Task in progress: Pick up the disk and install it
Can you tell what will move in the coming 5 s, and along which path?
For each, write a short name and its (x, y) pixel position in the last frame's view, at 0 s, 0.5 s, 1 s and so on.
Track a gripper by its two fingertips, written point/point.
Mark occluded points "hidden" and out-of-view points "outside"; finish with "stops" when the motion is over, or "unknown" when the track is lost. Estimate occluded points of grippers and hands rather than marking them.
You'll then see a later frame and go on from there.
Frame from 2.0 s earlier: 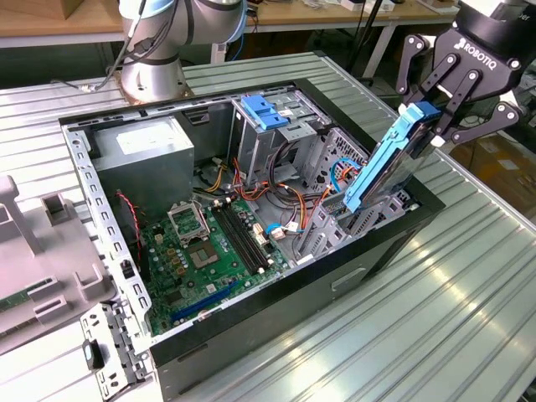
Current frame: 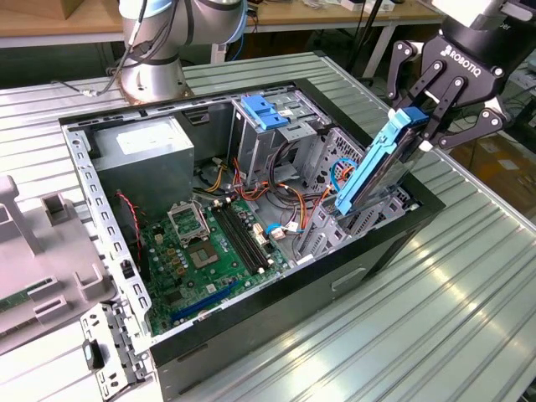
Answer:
hard disk in blue caddy: (390, 157) (385, 158) (381, 160) (377, 161) (376, 162) (376, 162) (376, 163) (376, 163) (374, 165) (370, 172) (362, 184)
gripper: (390, 140)/(406, 156) (384, 140)/(399, 155) (377, 142)/(392, 157) (376, 144)/(391, 159) (375, 147)/(389, 162) (373, 150)/(387, 165) (373, 150)/(388, 165) (373, 152)/(387, 166) (371, 155)/(384, 170) stops

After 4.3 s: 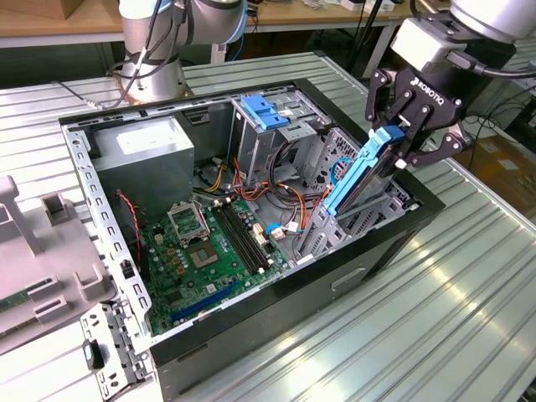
hard disk in blue caddy: (374, 167) (365, 179) (344, 212) (338, 221) stops
gripper: (370, 156)/(384, 171) (369, 157)/(383, 172) (368, 155)/(385, 174) (367, 155)/(385, 174) (371, 162)/(379, 170) (374, 168)/(374, 168) (375, 169)/(375, 169) (378, 168)/(379, 168) (385, 166)/(386, 166) (391, 164)/(391, 164) (396, 162)/(396, 162)

